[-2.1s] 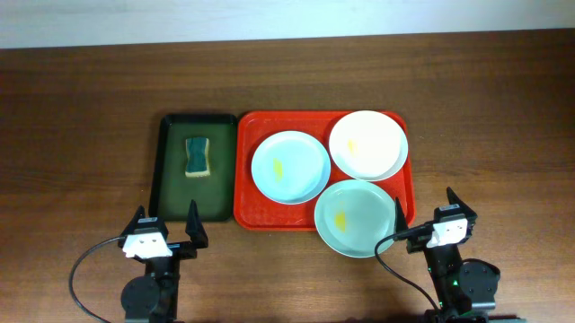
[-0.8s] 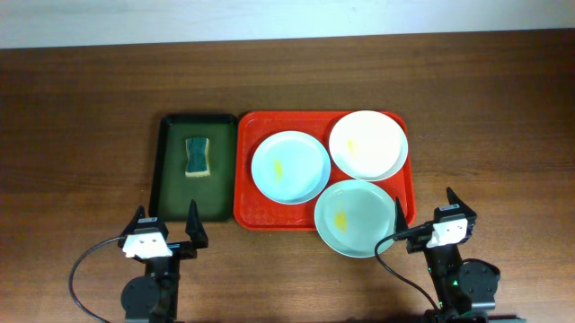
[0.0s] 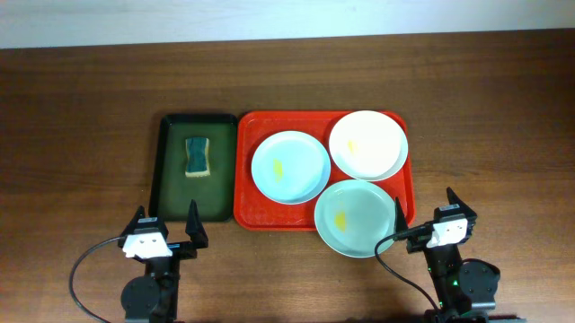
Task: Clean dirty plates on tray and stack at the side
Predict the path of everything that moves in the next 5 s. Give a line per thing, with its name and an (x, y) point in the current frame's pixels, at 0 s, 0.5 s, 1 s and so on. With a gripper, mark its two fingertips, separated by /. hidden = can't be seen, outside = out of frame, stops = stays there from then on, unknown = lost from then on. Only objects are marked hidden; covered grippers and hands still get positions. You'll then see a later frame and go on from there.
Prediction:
robot's left gripper: (143, 209)/(191, 204) (143, 209)/(191, 204) (146, 203)/(196, 204) (140, 163)/(196, 164) (197, 143)/(198, 143) (178, 131)/(189, 129) (187, 145)/(197, 144) (190, 150)/(203, 148) (191, 151)/(205, 149) (192, 155)/(205, 152) (199, 156)/(199, 156)

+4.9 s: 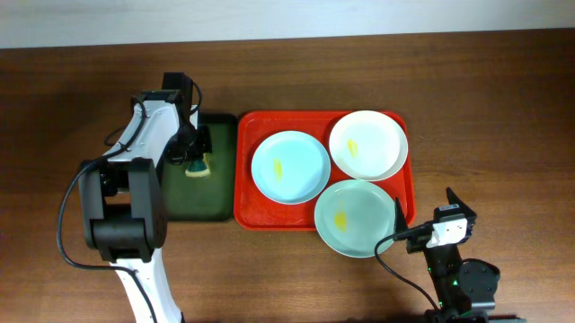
green and yellow sponge: (198, 159) (192, 150) (187, 136) stops
robot's left gripper: (197, 156)/(200, 156) (194, 146)/(194, 146) (187, 132)/(187, 132) stops
robot's right gripper: (398, 198)/(446, 189) (398, 198)/(446, 189) (398, 198)/(445, 189) (398, 198)/(446, 189) (393, 191)/(439, 177) (382, 173)/(385, 174) (337, 165)/(348, 165) (329, 166)/(339, 166) (322, 172)/(328, 172) (318, 168)/(329, 168) (314, 172)/(325, 173)

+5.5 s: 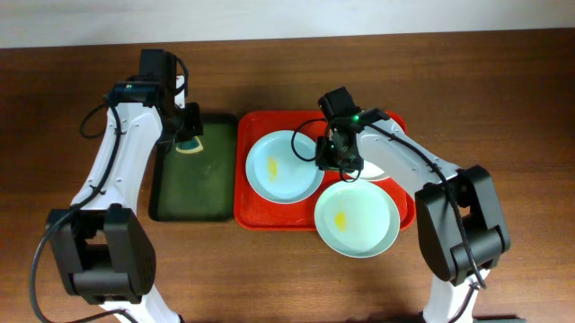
green and yellow sponge: (188, 135) (189, 135) (190, 135) (195, 136) (219, 140) (248, 149) (256, 154) (263, 163) (267, 159) (259, 155) (260, 160)
robot's left gripper: (188, 131)/(188, 131) (190, 130)/(190, 130) (190, 130)/(190, 130) (191, 130)/(191, 130) (216, 144)/(216, 144) (252, 148)/(252, 148) (262, 150)/(262, 150) (268, 161)/(268, 161) (261, 145)/(261, 145) (258, 156)/(258, 156) (282, 162)/(282, 162)
robot's right gripper: (324, 164)/(335, 166) (321, 165)/(331, 166) (324, 167)/(329, 168) (323, 171)/(323, 171) (316, 172)/(317, 173) stops

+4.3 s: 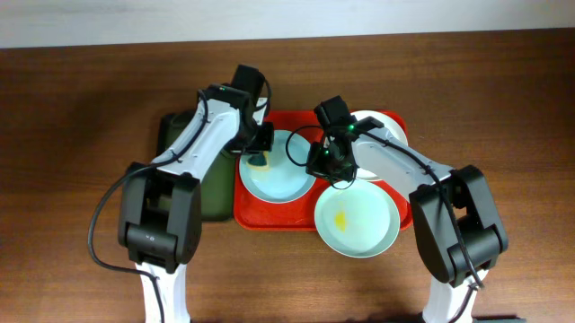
green and yellow sponge: (259, 153) (260, 158) (260, 164) (261, 168) (254, 156) (201, 145) (185, 154) stops
light blue plate: (278, 167) (278, 167) (278, 167) (279, 168) (279, 168) (279, 168) (279, 168) (277, 164) (272, 149) (238, 125) (220, 113)
robot's left gripper: (263, 149)/(263, 149) (273, 164)/(273, 164) (262, 160)/(262, 160) (275, 171)/(275, 171) (258, 142)/(258, 142) (191, 140)/(191, 140) (179, 151)/(179, 151) (188, 150)/(188, 150) stops
robot's right gripper: (317, 174)/(317, 174) (318, 175)/(318, 175) (317, 175)/(318, 175) (318, 175)/(318, 175) (316, 175)/(322, 176) (313, 173)/(327, 177) (317, 175)/(324, 177) (321, 176)/(321, 177) (312, 149)/(312, 149) (278, 125)/(279, 125) (260, 104)/(260, 104)

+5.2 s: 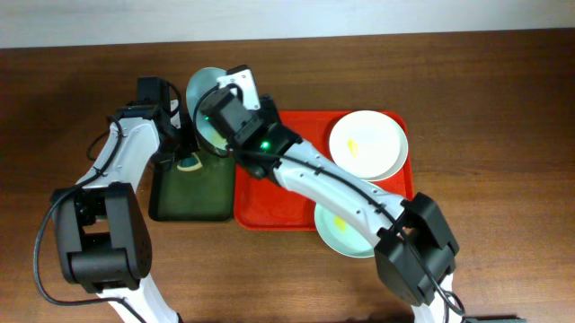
light blue plate: (212, 109) (217, 83) (222, 94) (228, 105) (286, 114) (421, 121) (450, 148) (460, 159) stops
mint green plate: (357, 218) (357, 218) (357, 218) (357, 218) (357, 218) (357, 218) (357, 218) (357, 218) (357, 218) (356, 218) (331, 212)
robot's right gripper: (253, 102)/(253, 102) (233, 83)/(233, 83) (233, 84)/(233, 84) (239, 88)/(239, 88) (285, 119)/(285, 119) (460, 135)/(461, 135) (498, 176)/(500, 177) (436, 184)/(462, 198) (390, 217)/(402, 217) (397, 217)/(403, 217) (384, 220)/(384, 220)

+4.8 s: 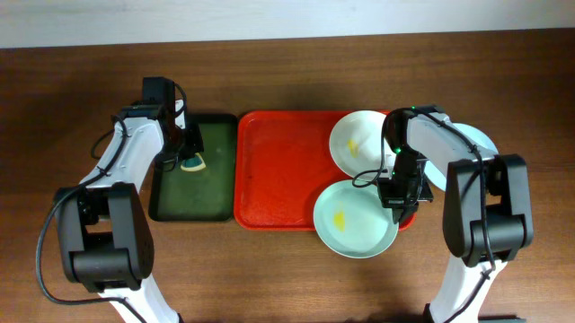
green and yellow sponge: (192, 154) (192, 154) (192, 154) (191, 154) (203, 161) stops
mint green plate: (356, 218) (294, 202) (291, 173) (294, 174) (294, 174) (294, 180) (294, 186) (294, 186) (287, 183) stops
robot's left gripper: (192, 150)/(192, 150) (192, 150)/(192, 150) (192, 150)/(192, 150) (192, 149)/(192, 149) (205, 158)/(205, 158) stops
robot's right gripper: (397, 222)/(398, 222) (333, 206)/(333, 206) (331, 179)/(331, 179) (327, 171)/(359, 172) (328, 173)/(359, 174) (327, 195)/(336, 195) (334, 190)/(334, 190) (332, 185)/(335, 186) (332, 189)/(332, 189) (320, 188)/(334, 192) (324, 183)/(331, 185)

